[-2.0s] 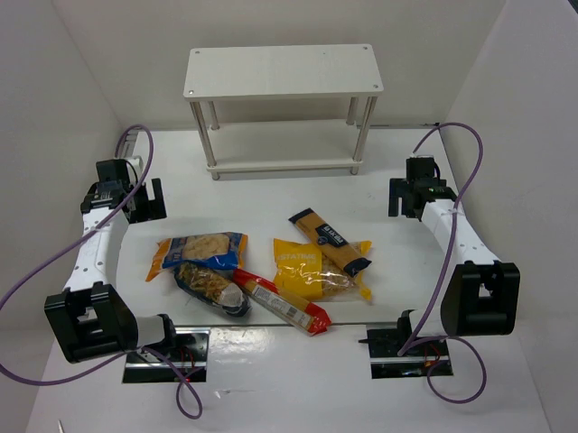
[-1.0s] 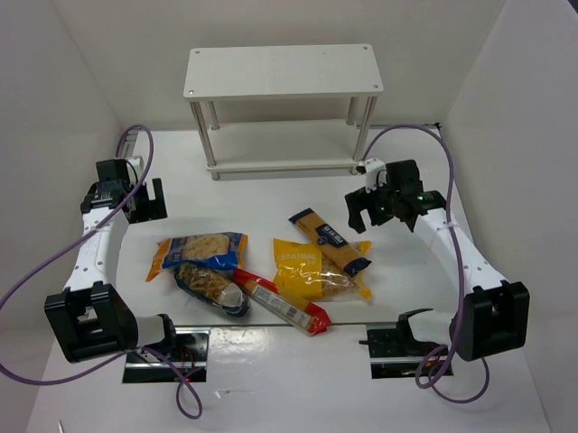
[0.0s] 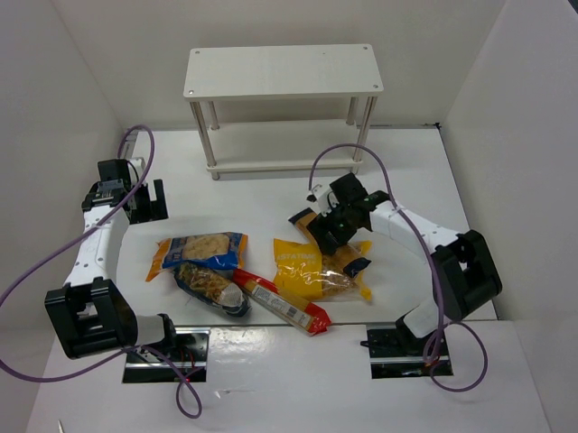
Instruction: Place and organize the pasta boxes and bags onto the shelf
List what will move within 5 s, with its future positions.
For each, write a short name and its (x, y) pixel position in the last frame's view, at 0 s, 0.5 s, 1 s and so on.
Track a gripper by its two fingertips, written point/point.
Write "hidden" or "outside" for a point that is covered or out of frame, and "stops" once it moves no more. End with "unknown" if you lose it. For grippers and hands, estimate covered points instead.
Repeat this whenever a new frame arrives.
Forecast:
brown spaghetti bag with navy ends: (330, 242) (330, 242) (328, 241) (324, 237) (326, 225) (328, 191) (328, 172) (321, 174) (323, 170) (323, 163) (323, 157)
robot's right gripper: (323, 252)/(341, 233) (321, 252)/(339, 233) (319, 254)/(337, 235) (320, 243)/(326, 237) (325, 233)/(332, 226) (326, 201)/(334, 194) (328, 169)/(338, 163) (320, 179)/(329, 173) (323, 178)/(331, 171) (326, 171)/(332, 165) (324, 167)/(330, 161)

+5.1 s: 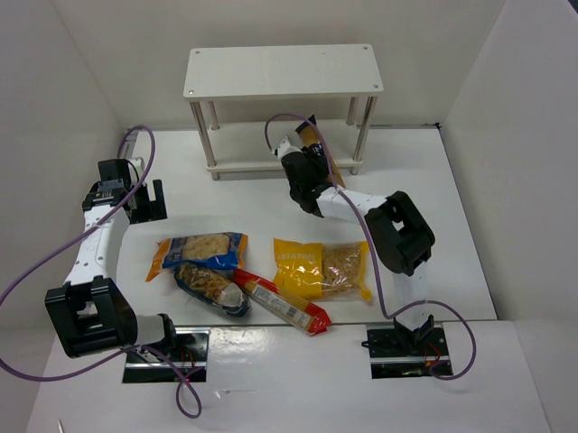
brown spaghetti bag with navy ends: (322, 155) (325, 152) (322, 156) (297, 163) (320, 105) (359, 47) (348, 60) (349, 68) (346, 65) (343, 63) (341, 73)
robot's right gripper: (323, 164)/(329, 158) (325, 164)/(333, 159) (324, 167)/(332, 162) (295, 168)/(304, 160) (310, 121)/(320, 113) (359, 53)/(371, 49) (342, 68)/(352, 63) (345, 71)/(355, 67) (343, 68)/(353, 65) (331, 60)/(352, 52) (327, 56)/(357, 44)

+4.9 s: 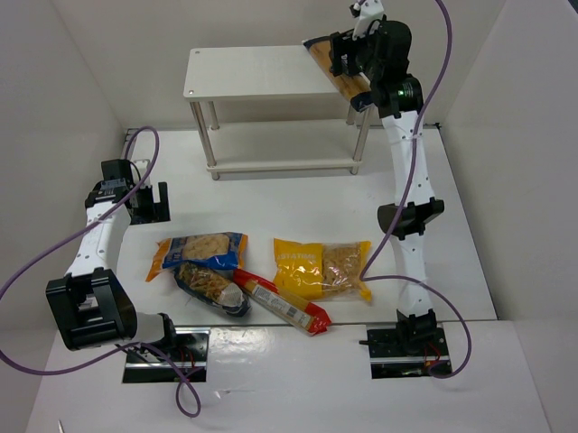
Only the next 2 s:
robot's right gripper: (329, 54)/(358, 42) (327, 79)/(356, 61) (343, 184)/(370, 167) (373, 212)/(405, 204) (378, 211)/(411, 205)

